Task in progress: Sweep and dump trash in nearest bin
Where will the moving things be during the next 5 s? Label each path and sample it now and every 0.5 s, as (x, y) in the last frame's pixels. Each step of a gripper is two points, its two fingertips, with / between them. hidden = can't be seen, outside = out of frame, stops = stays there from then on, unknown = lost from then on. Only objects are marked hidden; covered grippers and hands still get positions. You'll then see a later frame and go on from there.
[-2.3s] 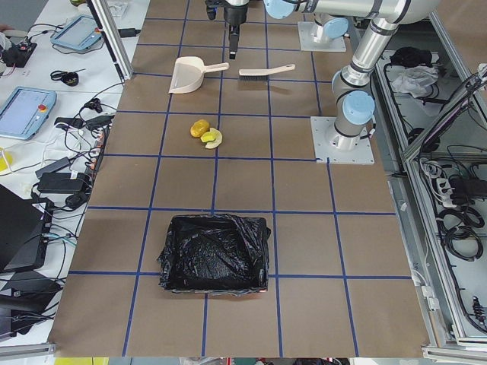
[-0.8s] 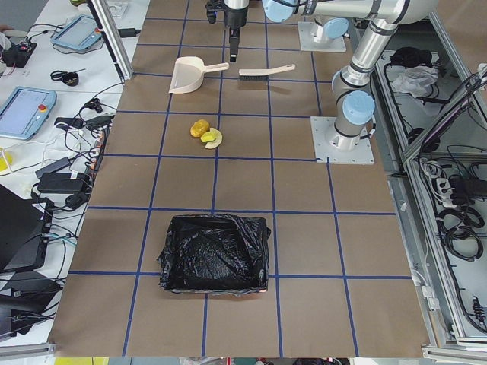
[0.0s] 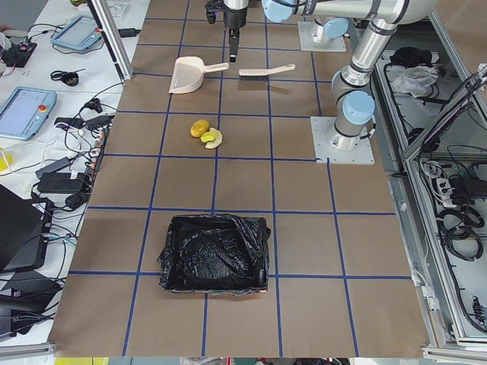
robot's left gripper: (232, 62)/(232, 48) (232, 62)/(232, 48) (231, 63)/(232, 49) (216, 69)/(216, 55) (203, 68)/(204, 53) (197, 70)/(199, 55) (203, 70)/(204, 56) (211, 72)/(213, 59) (215, 75)/(217, 63) stops
robot's right gripper: outside outside outside outside outside (259, 22)/(257, 11) (270, 45)/(267, 34) (279, 63)/(277, 52) (287, 72)/(283, 61) (289, 76)/(286, 65) (289, 76)/(287, 66)

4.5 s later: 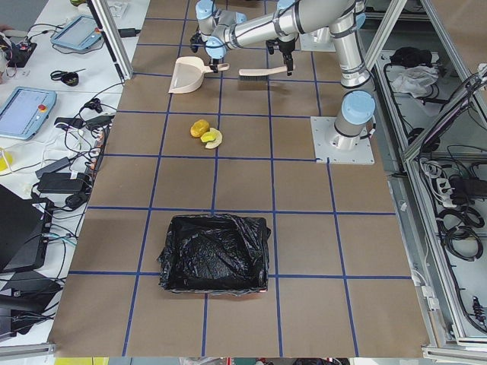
beige dustpan: (191, 74) (184, 76) (176, 79) (174, 82) (175, 87) (186, 104) (203, 130) (217, 154) (214, 166) (210, 171) (206, 168)
beige brush with black bristles: (263, 73) (263, 73) (263, 73) (262, 72) (261, 69) (256, 68) (250, 66) (244, 67) (240, 84) (236, 98) (231, 109)
robot's left gripper: (216, 72)/(217, 68) (215, 71)/(216, 67) (203, 79)/(205, 75) (198, 90)/(201, 85) (201, 102)/(206, 98) (202, 125)/(210, 122) (209, 153)/(217, 151) (214, 177)/(223, 176) (209, 189)/(218, 189) (200, 195)/(208, 194) (191, 185)/(199, 184)
robot's right gripper: (289, 76)/(286, 65) (289, 75)/(287, 66) (289, 74)/(288, 70) (287, 73)/(287, 70) (286, 69)/(286, 65) (279, 64)/(281, 61) (271, 68)/(274, 65) (263, 82)/(267, 80) (260, 101)/(264, 98) (257, 113)/(260, 110) (252, 126)/(256, 123)

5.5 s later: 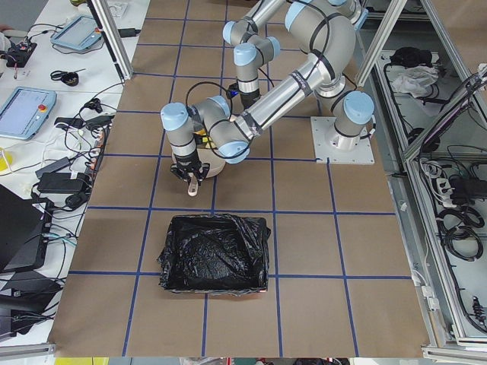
beige dustpan: (202, 165) (202, 165) (202, 165) (201, 164) (201, 163) (202, 164) (209, 170) (214, 180) (217, 195) (217, 221) (211, 259)
beige brush with black bristles: (227, 119) (224, 123) (221, 127) (220, 119) (218, 108) (224, 96) (245, 79) (258, 68) (258, 68) (258, 70) (258, 72)
yellow sponge piece: (205, 138) (205, 146) (204, 153) (204, 156) (204, 158) (207, 161) (215, 168) (221, 177) (224, 191) (226, 198) hidden
curved pale bread piece: (214, 141) (214, 148) (214, 154) (214, 157) (214, 159) (216, 161) (224, 166) (230, 175) (236, 188) (239, 214) (238, 252)
robot's left gripper: (191, 184)/(199, 184) (192, 185)/(200, 185) (192, 185)/(200, 185) (193, 185)/(200, 184) (192, 184)/(200, 183) (195, 187)/(203, 186) (202, 194)/(211, 193) (209, 211)/(218, 210) (214, 234)/(225, 233) (221, 271)/(233, 269) (217, 309)/(229, 307)
robot's right gripper: (252, 131)/(256, 127) (250, 135)/(253, 131) (251, 136)/(251, 133) (251, 139)/(250, 136) (249, 121)/(248, 118) (251, 92)/(251, 89) (274, 69)/(273, 66) (287, 66)/(287, 63) (285, 68)/(286, 65) (283, 71)/(283, 68) (282, 73)/(282, 70)

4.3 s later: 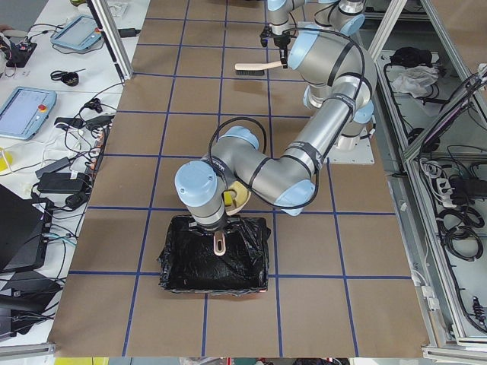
beige dustpan: (219, 203) (214, 241) (208, 276) (202, 278) (196, 280) (192, 272) (189, 263) (179, 242) (161, 203) (143, 164) (137, 137)
golden potato-shaped item: hidden hidden (196, 271) hidden hidden hidden hidden hidden hidden (188, 243) (188, 243)
yellow sponge piece: (226, 198) hidden hidden hidden hidden hidden hidden (208, 273) stops
curved pale bread piece: (239, 195) (238, 234) (237, 269) (232, 263) (227, 256) (230, 250) (235, 245) (237, 242) stops
robot's left gripper: (218, 251)/(229, 249) (222, 293)/(234, 291) (210, 320)/(222, 318) (195, 319)/(208, 318) (189, 313)/(203, 312) (187, 303)/(201, 304) (182, 295)/(196, 296) (174, 266)/(188, 268) (155, 222)/(167, 223) (148, 187)/(159, 186) (153, 157)/(162, 154)
robot's right gripper: (283, 70)/(283, 67) (283, 72)/(283, 69) (281, 74)/(281, 70) (278, 75)/(278, 68) (260, 55)/(260, 47) (237, 14)/(236, 6) outside outside outside outside outside

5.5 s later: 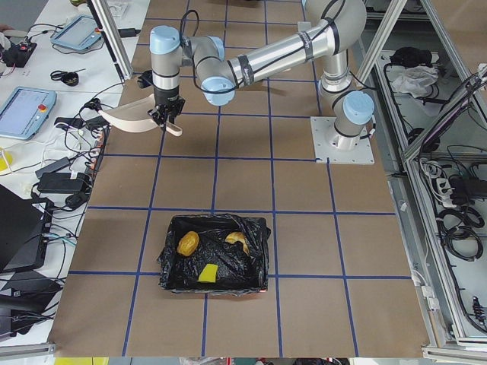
beige dustpan: (136, 116) (149, 97) (161, 78) (171, 68) (178, 68) (186, 68) (188, 70) stops
robot's left gripper: (164, 130)/(171, 126) (175, 98)/(179, 94) (190, 78)/(192, 73) (200, 69)/(202, 64) (208, 68)/(209, 63) (212, 67)/(213, 62) (212, 68)/(213, 63) (212, 68)/(213, 64) (212, 69)/(214, 63) (209, 66)/(212, 53) (207, 71)/(210, 58)

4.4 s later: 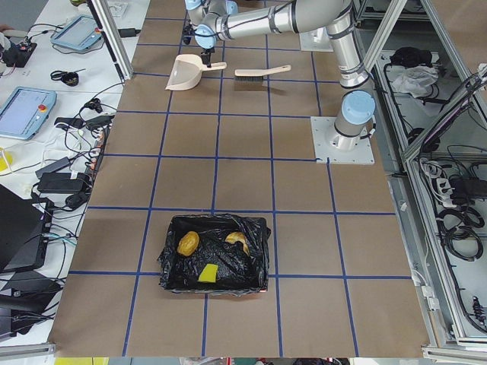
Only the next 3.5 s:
robot's left gripper: (210, 68)/(213, 54) (207, 69)/(210, 56) (208, 80)/(209, 66) (214, 85)/(216, 72) (236, 66)/(237, 53) (246, 52)/(248, 38) (242, 57)/(245, 41) (242, 58)/(245, 42)

